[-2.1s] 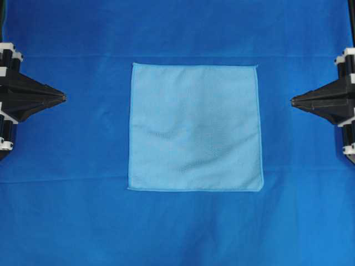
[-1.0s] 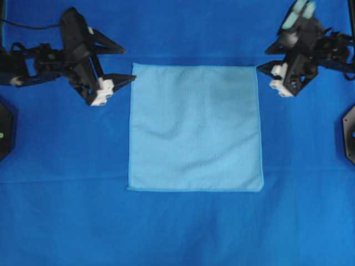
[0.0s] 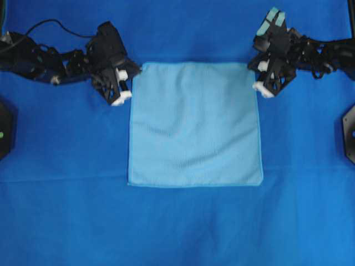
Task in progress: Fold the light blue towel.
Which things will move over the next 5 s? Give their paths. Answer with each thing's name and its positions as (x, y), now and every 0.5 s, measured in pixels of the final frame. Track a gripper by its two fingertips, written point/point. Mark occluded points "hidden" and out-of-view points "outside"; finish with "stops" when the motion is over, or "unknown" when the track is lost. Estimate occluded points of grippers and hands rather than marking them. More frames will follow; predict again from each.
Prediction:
light blue towel: (195, 125) (196, 130) (196, 135) (196, 142) (195, 149) (195, 152) (195, 152) (195, 152) (195, 152) (195, 150) (195, 145)
robot's left gripper: (137, 69)/(139, 74) (136, 61)/(138, 65) (136, 75)/(137, 79) (134, 146)/(134, 151) (136, 170)/(136, 175) (138, 159)/(136, 179) (140, 130)/(138, 160) (139, 108)/(142, 136) (136, 109)/(138, 126) (133, 120)/(134, 125) (138, 111)/(138, 116)
robot's right gripper: (250, 69)/(255, 60) (252, 60)/(257, 51) (249, 80)/(254, 70) (251, 146)/(252, 135) (255, 171)/(255, 160) (255, 173)/(256, 157) (252, 164)/(255, 133) (250, 139)/(257, 110) (249, 135)/(256, 112) (253, 129)/(256, 119) (253, 123)/(256, 113)

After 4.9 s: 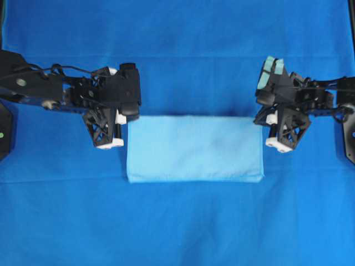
light blue towel: (195, 149) (196, 132) (202, 121) (213, 116) (212, 117) (245, 122) (240, 124) (216, 125) (206, 125) (203, 124) (201, 124)
robot's left gripper: (138, 115)/(138, 119) (135, 111)/(135, 116) (146, 135)/(146, 140) (197, 173)/(196, 178) (225, 178)/(223, 184) (272, 186)/(270, 192) (250, 178)/(249, 184) (200, 173)/(200, 178) (198, 168)/(197, 181) (185, 147)/(182, 182) (152, 112)/(151, 149)
robot's right gripper: (252, 125)/(255, 115) (259, 120)/(261, 109) (252, 96)/(255, 85) (228, 55)/(233, 45) (208, 44)/(213, 34) (245, 52)/(250, 42) (234, 56)/(239, 46) (191, 63)/(195, 52) (190, 69)/(198, 47) (194, 76)/(205, 46) (226, 85)/(236, 52)

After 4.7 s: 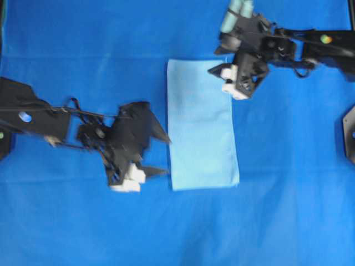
light blue towel: (201, 124) (201, 124) (201, 124) (201, 124) (201, 124) (201, 122) (201, 118) (201, 116) (201, 110) (200, 112) (199, 129)
robot's left gripper: (172, 138)/(168, 174) (133, 91)/(133, 128) (115, 83)/(116, 120) (144, 64)/(150, 98) (169, 45)/(180, 72) (171, 51)/(180, 70) (175, 58)/(177, 63) (179, 46)/(181, 51) (181, 34)/(183, 39) (178, 59)/(179, 65) (170, 117)/(170, 124)
robot's right gripper: (204, 76)/(215, 45) (246, 90)/(255, 57) (259, 94)/(267, 60) (241, 71)/(254, 42) (222, 71)/(236, 45) (221, 74)/(235, 52) (227, 71)/(233, 63) (230, 59)/(236, 51) (235, 49)/(241, 40) (232, 73)/(237, 62) (232, 126)/(235, 115)

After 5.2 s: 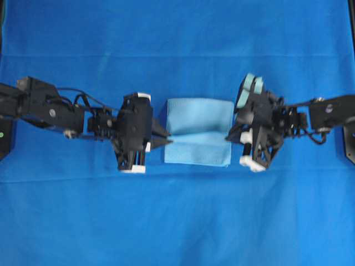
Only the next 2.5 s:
robot's left gripper: (170, 135)/(169, 141) (171, 147)/(170, 153) (170, 136)/(167, 161) (162, 129)/(158, 161) (102, 107)/(95, 144) (62, 104)/(55, 141)
robot's right gripper: (230, 142)/(233, 131) (230, 155)/(233, 144) (223, 167)/(230, 138) (229, 168)/(233, 133) (281, 134)/(281, 93) (310, 126)/(311, 87)

